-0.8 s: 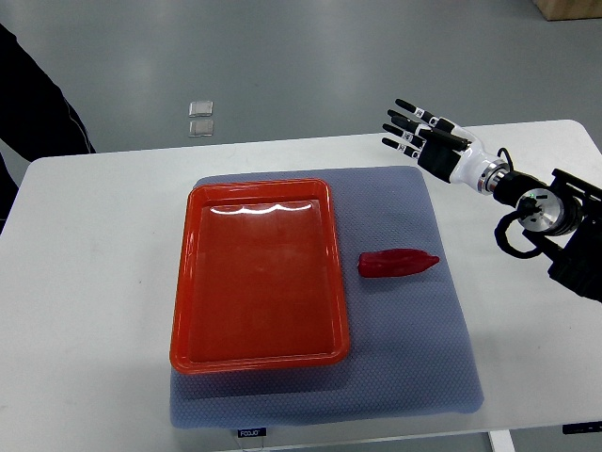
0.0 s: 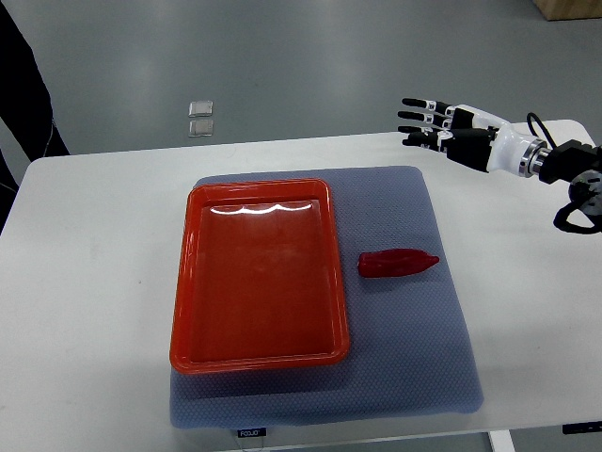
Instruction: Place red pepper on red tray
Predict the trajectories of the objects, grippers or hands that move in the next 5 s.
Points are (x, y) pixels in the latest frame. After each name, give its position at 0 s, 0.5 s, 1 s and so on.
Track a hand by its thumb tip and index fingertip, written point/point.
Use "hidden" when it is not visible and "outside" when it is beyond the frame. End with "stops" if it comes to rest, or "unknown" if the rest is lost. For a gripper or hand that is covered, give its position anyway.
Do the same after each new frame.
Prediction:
red pepper: (397, 263) (397, 263) (397, 263) (397, 263) (395, 262) (391, 248) (348, 256) (294, 271) (240, 285) stops
white and black robot hand: (443, 143)/(403, 101) (426, 214)/(376, 168) (412, 273)/(357, 225) (410, 279)/(365, 236) (405, 269)/(377, 246) (401, 253)/(377, 235) (360, 255)/(328, 228) (309, 263)/(268, 224) (259, 270)/(208, 220) (330, 179)/(290, 142) (382, 147)/(357, 118)

